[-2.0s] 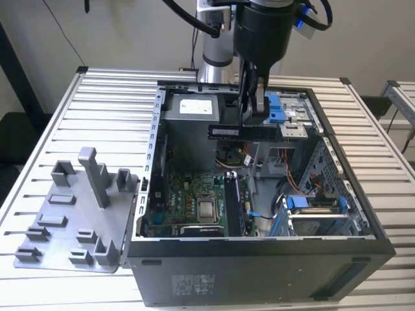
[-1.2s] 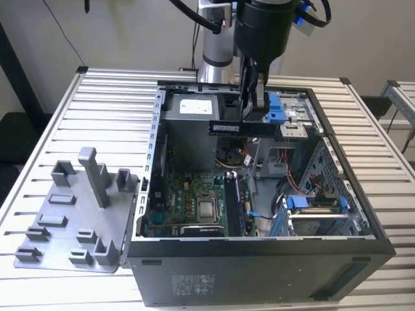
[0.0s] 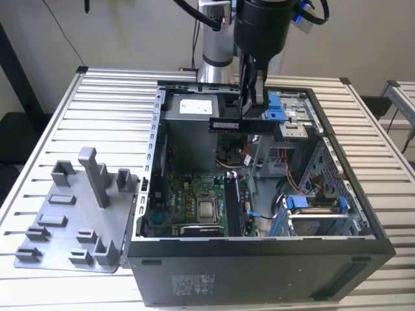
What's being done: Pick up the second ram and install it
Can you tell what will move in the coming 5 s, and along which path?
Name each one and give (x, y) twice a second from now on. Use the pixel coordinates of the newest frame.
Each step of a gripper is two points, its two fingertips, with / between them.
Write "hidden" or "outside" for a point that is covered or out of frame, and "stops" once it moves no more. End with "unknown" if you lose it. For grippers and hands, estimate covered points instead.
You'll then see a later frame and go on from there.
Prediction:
black RAM stick: (244, 126) (243, 123) (243, 120) (244, 118) stops
gripper: (246, 127)/(246, 124) (246, 124)/(245, 121) (245, 122)/(245, 118) (246, 120)/(246, 116) stops

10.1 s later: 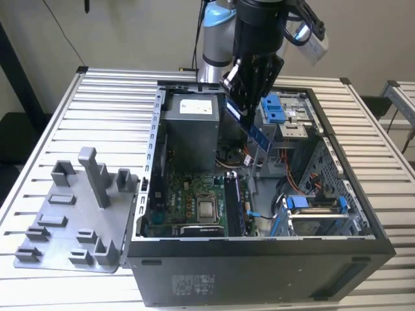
black RAM stick: (247, 124) (247, 125) (247, 126) (248, 127) (249, 127) (250, 128) (250, 130) (250, 130) (252, 131) stops
gripper: (246, 124)/(249, 122) (246, 125)/(249, 123) (246, 126)/(250, 124) (247, 127)/(251, 125) (248, 127)/(251, 126) (248, 128)/(252, 126) (248, 129)/(252, 128) (249, 130)/(253, 129) (250, 131)/(254, 130) stops

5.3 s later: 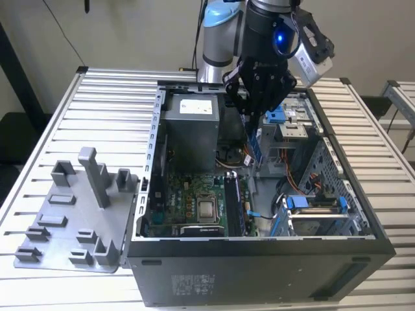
black RAM stick: (252, 135) (252, 136) (252, 138) (252, 139) (253, 143) (254, 149) (256, 155) (257, 160) (257, 162) (256, 164) (256, 166)
gripper: (250, 134)/(254, 133) (250, 135)/(254, 134) (251, 137)/(255, 136) (251, 138)/(255, 137) (252, 141)/(255, 141) (253, 147)/(257, 147) (255, 154)/(258, 153) (255, 158)/(259, 158) (255, 160)/(259, 160) (255, 162)/(259, 161) (254, 164)/(258, 163)

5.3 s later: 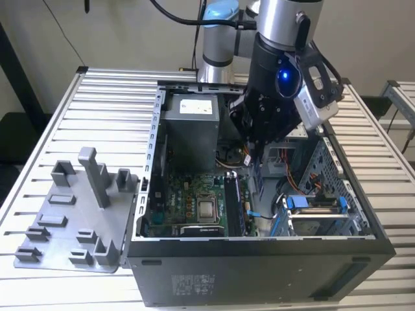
black RAM stick: (256, 167) (256, 170) (255, 173) (255, 176) (254, 178) (254, 181) (254, 182) (254, 184) (254, 184) (252, 186) (251, 188)
gripper: (254, 165)/(258, 165) (254, 168)/(258, 167) (253, 171)/(257, 170) (253, 174)/(257, 173) (253, 177)/(256, 176) (252, 179)/(256, 178) (252, 181)/(256, 180) (252, 182)/(255, 181) (252, 182)/(255, 181) (251, 184)/(255, 183) (249, 186)/(253, 185)

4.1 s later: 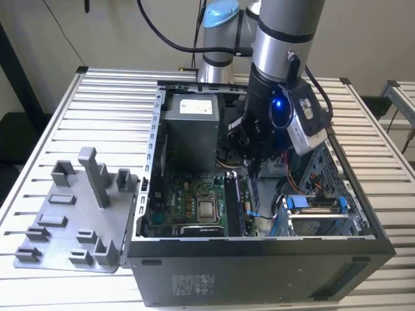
black RAM stick: (254, 184) (252, 186) (251, 188) (250, 191) (248, 193) (246, 195) (244, 198) (241, 200) (239, 203) (237, 205) (236, 207)
gripper: (252, 182)/(255, 181) (250, 184)/(254, 183) (249, 186)/(253, 186) (248, 188)/(252, 188) (247, 190)/(251, 190) (245, 193)/(249, 192) (242, 195)/(246, 195) (240, 198)/(244, 197) (237, 200)/(241, 200) (235, 203)/(239, 202) (234, 205)/(238, 204)

